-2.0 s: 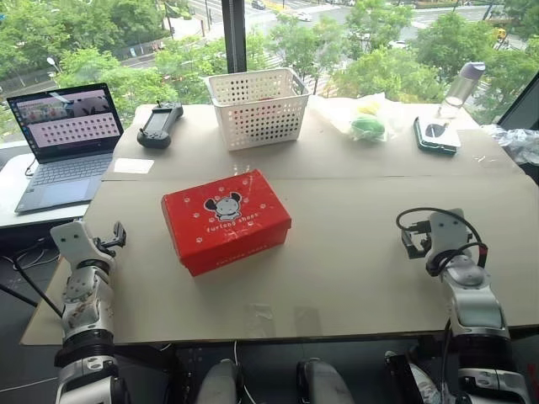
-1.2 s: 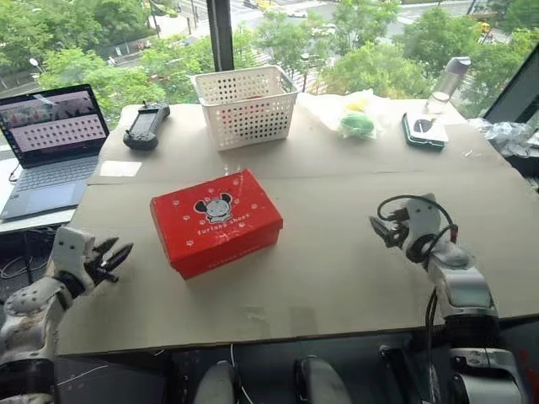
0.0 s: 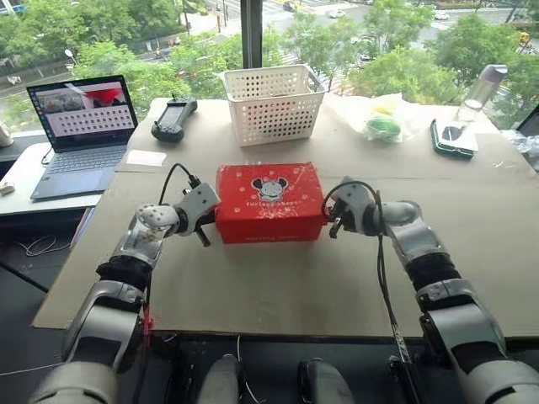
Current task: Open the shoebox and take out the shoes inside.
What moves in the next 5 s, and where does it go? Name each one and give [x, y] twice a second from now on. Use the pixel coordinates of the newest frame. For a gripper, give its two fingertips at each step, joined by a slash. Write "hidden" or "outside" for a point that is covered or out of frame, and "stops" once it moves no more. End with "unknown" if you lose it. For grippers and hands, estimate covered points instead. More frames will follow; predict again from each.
red shoebox: [270, 203] [326, 198] [325, 201] [322, 202] [320, 204] [319, 201] [318, 199] [316, 195] [311, 174] [312, 183] [312, 187]
left gripper: [226, 215]/[224, 212] [278, 215]/[276, 211] [257, 217]/[255, 214] [230, 219]/[229, 217] [213, 218]/[211, 215] [216, 228]/[214, 225] [218, 238]/[217, 235] [221, 241]/[219, 237] [229, 240]/[227, 237] [231, 240]/[230, 237] [235, 241]/[233, 238]
right gripper: [320, 215]/[322, 211] [376, 208]/[378, 203] [388, 227]/[389, 222] [402, 247]/[403, 244] [386, 261]/[387, 258] [361, 249]/[363, 246] [336, 236]/[338, 233] [327, 215]/[329, 212] [311, 139]/[313, 136] [324, 125]/[327, 121] [321, 165]/[332, 150]

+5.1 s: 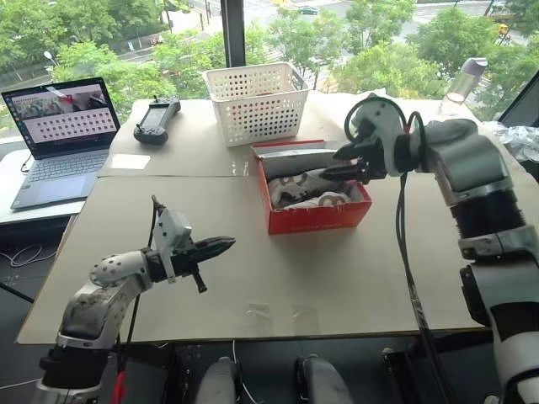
white and brown sneaker: [318, 205] [318, 205] [315, 210] [316, 209] [318, 195] [353, 162] [429, 164] [461, 206] [455, 208] [459, 208] [462, 208]
right gripper: [319, 175]/[333, 157] [323, 211]/[333, 190] [318, 215]/[325, 198] [319, 210]/[323, 202] [321, 196]/[324, 190] [351, 163]/[354, 157] [413, 168]/[416, 164] [431, 213]/[446, 208] [425, 197]/[452, 190] [392, 176]/[412, 164] [314, 193]/[326, 168]

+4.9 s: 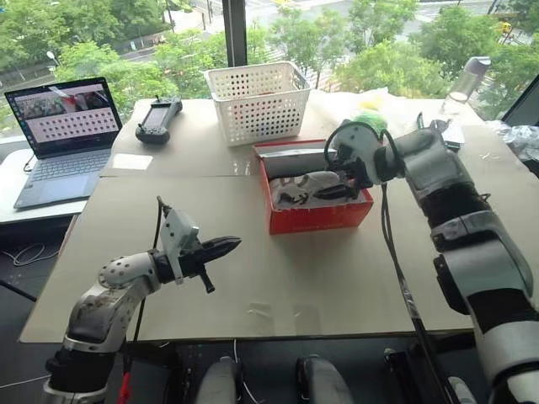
red shoebox: [312, 187] [309, 187] [309, 187] [303, 187] [303, 187] [303, 187] [303, 187] [303, 187] [302, 186] [299, 181] [276, 151]
white and brown sneaker: [303, 188] [302, 188] [302, 188] [296, 184] [295, 186] [295, 186] [295, 186] [295, 186] [293, 186] [294, 171] [326, 140]
left gripper: [242, 241]/[240, 237] [235, 240]/[234, 237] [230, 237]/[228, 234] [232, 235]/[230, 232] [232, 234]/[230, 231] [234, 233]/[232, 231] [237, 234]/[236, 231] [234, 238]/[232, 236] [232, 237]/[231, 234] [233, 237]/[232, 234] [237, 231]/[235, 229]
right gripper: [314, 194]/[327, 169] [313, 187]/[323, 161] [316, 195]/[323, 173] [321, 183]/[323, 176] [320, 178]/[322, 173] [344, 118]/[346, 114] [319, 184]/[329, 158] [307, 193]/[315, 171] [312, 182]/[315, 175] [316, 162]/[318, 157] [352, 140]/[355, 135]

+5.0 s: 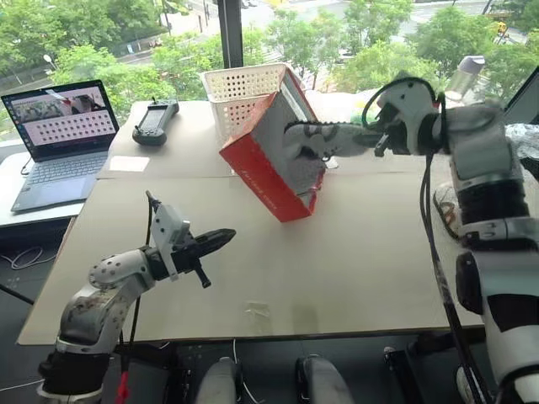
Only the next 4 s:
red shoebox: [276, 151] [284, 141] [292, 139] [304, 141] [304, 141] [304, 141] [304, 141] [309, 141] [311, 141]
white and brown sneaker: [463, 210] [463, 210] [463, 210] [474, 217] [482, 219] [477, 218] [479, 219] [484, 221] [486, 221]
white and brown sneaker: [326, 140] [348, 161] [404, 166] [420, 207] [446, 209] [436, 209] [436, 209] [440, 211] [442, 211]
left gripper: [237, 231]/[235, 229] [240, 235]/[238, 232] [240, 238]/[238, 236] [240, 241]/[238, 237] [241, 241]/[239, 237] [240, 239]/[238, 236] [241, 239]/[240, 236] [187, 216]/[184, 214] [149, 209]/[146, 209]
right gripper: [352, 140]/[355, 135] [370, 166]/[372, 161] [416, 189]/[419, 184] [428, 231]/[431, 226] [448, 231]/[463, 216] [468, 213]/[480, 207] [426, 224]/[436, 220] [399, 211]/[405, 209] [387, 216]/[392, 214]

